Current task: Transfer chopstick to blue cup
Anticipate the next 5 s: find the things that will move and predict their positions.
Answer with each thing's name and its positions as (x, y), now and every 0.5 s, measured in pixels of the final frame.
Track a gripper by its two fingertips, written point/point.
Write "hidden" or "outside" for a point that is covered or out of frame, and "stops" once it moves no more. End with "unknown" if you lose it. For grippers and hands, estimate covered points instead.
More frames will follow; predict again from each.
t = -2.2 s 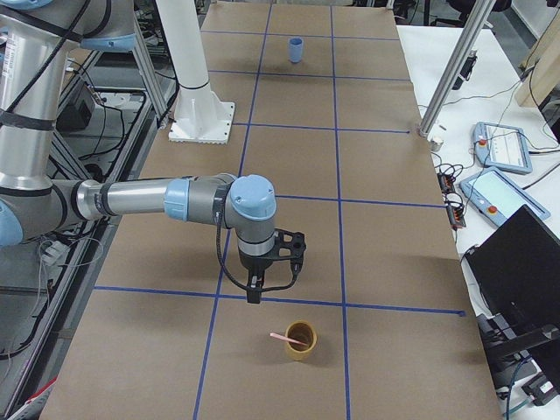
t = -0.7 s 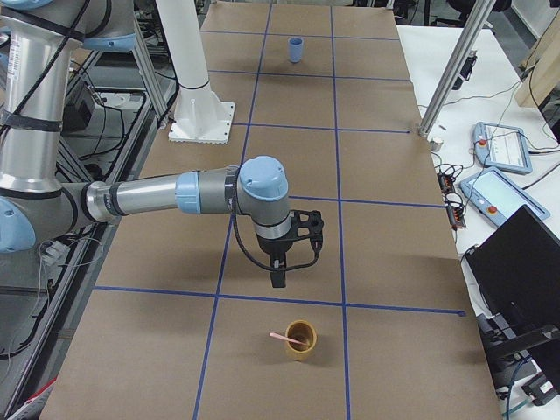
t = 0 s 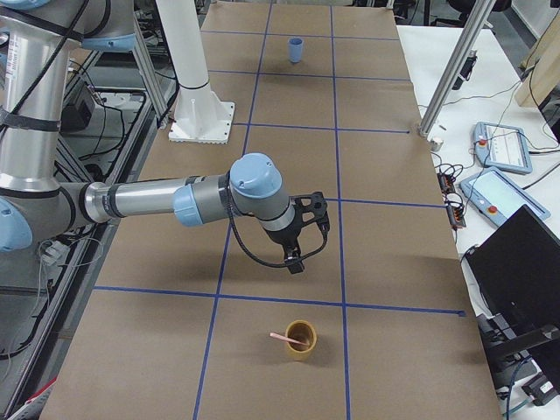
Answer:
blue cup: (296, 50) (296, 50) (296, 50) (295, 50) (294, 51) (296, 60) (299, 78) (302, 96) (295, 113) (293, 117) (292, 117)
robot's left gripper: outside (313, 5)/(309, 9) (301, 25)/(297, 30) (297, 36)/(293, 41) (294, 45)/(292, 48) (293, 48)/(292, 48) (307, 58)/(307, 58) (304, 88)/(304, 89) (296, 109)/(296, 109) (295, 111)/(294, 111) (298, 99)/(296, 108)
robot's right gripper: (299, 228)/(303, 259) (308, 206)/(306, 233) stops

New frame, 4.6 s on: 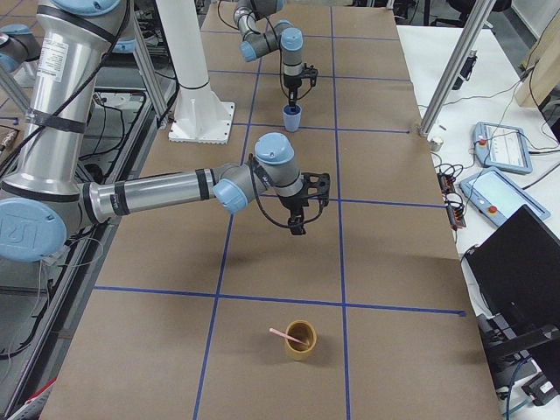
robot's left gripper: (295, 110)/(294, 112) (301, 92)/(299, 103) (325, 49)/(320, 59) outside/(329, 7) outside outside outside stops
robot's right gripper: (306, 207)/(303, 233) (306, 208)/(303, 234) (305, 213)/(302, 239) (298, 230)/(297, 258) (288, 262)/(288, 294) (292, 296)/(302, 330) (280, 316)/(292, 350) (276, 319)/(285, 346) (274, 319)/(283, 341) (271, 331)/(274, 339) (274, 333)/(275, 336)

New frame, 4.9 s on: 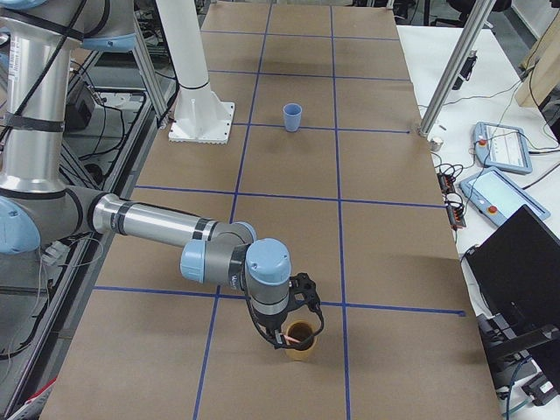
pink chopstick: (288, 337) (297, 331) (308, 314) (319, 289) (330, 264) hidden hidden hidden (301, 92) (296, 97) (290, 104)
yellow-brown cup: (300, 340) (308, 338) (311, 338) stops
robot's right gripper: (272, 334)/(273, 338) (280, 326)/(281, 329) (281, 330)/(283, 333) (288, 324)/(290, 327) (302, 278)/(304, 280) (329, 203)/(332, 205) (321, 152)/(324, 153) (311, 109)/(313, 110) (299, 92)/(302, 92) (287, 98)/(289, 98) (283, 100)/(285, 101)

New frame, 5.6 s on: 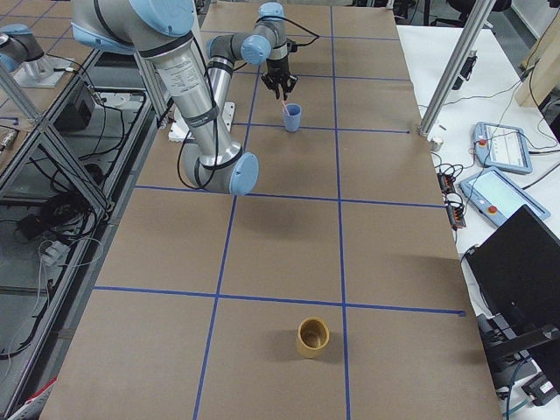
robot's right gripper: (280, 100)/(284, 101) (272, 93)/(292, 96) (287, 88)/(307, 92) (327, 115)/(345, 125) (346, 181)/(358, 202) (313, 255)/(320, 284) (293, 283)/(296, 314) (291, 285)/(293, 316) (288, 286)/(290, 317) stops

